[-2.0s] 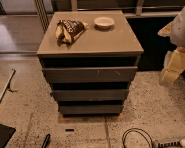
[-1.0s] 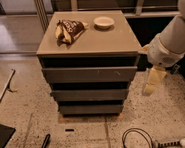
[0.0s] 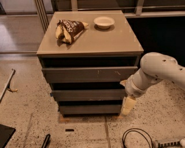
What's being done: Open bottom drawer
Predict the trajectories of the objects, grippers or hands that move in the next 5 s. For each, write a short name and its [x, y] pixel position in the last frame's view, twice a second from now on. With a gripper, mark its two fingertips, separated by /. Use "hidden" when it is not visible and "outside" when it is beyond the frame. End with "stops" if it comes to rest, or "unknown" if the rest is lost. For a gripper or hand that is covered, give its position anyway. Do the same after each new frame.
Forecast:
robot gripper: [120, 83]/[123, 116] [113, 91]/[114, 120] [106, 99]/[108, 125] [105, 101]/[107, 127] [104, 101]/[106, 127] [105, 105]/[107, 127] [106, 108]/[108, 127] [108, 108]/[109, 126] [109, 106]/[109, 125] [109, 104]/[108, 124] [109, 103]/[106, 123]

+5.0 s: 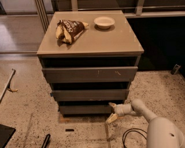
gray bottom drawer: [91, 109] [91, 109] [91, 109] [91, 109] [91, 109] [91, 110] [91, 111] [91, 111] [91, 112] [91, 113] [91, 114]
robot gripper: [109, 103]/[106, 123] [108, 102]/[104, 120] [109, 100]/[104, 117] [111, 100]/[104, 116] [111, 101]/[104, 115] [109, 104]/[105, 113] [108, 106]/[106, 112] [112, 106]/[106, 118] [113, 107]/[107, 122] [112, 110]/[108, 121] [112, 111]/[108, 123]

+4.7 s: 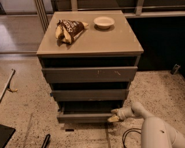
gray bottom drawer: [91, 113] [91, 114] [91, 114] [91, 115] [91, 116] [91, 117] [91, 119] stops
robot gripper: [111, 111]/[108, 120] [112, 112]/[109, 124] [114, 112]/[110, 128] [115, 112]/[111, 130] [114, 115]/[111, 129] [113, 119]/[111, 128] [113, 123]/[111, 127] [112, 120]/[111, 128] [111, 112]/[111, 132] [110, 116]/[110, 122] [108, 117]/[109, 119]

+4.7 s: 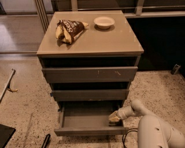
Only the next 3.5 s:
gray bottom drawer: [91, 119] [91, 119] [91, 119] [91, 120] [91, 120] [91, 122] [91, 124] [91, 126]
robot gripper: [109, 117]/[109, 119] [108, 117]/[108, 119] [108, 119]/[109, 121] [109, 122]/[110, 124] [110, 124]/[110, 125] [111, 120]/[111, 129] [112, 117]/[111, 134] [112, 114]/[112, 136]

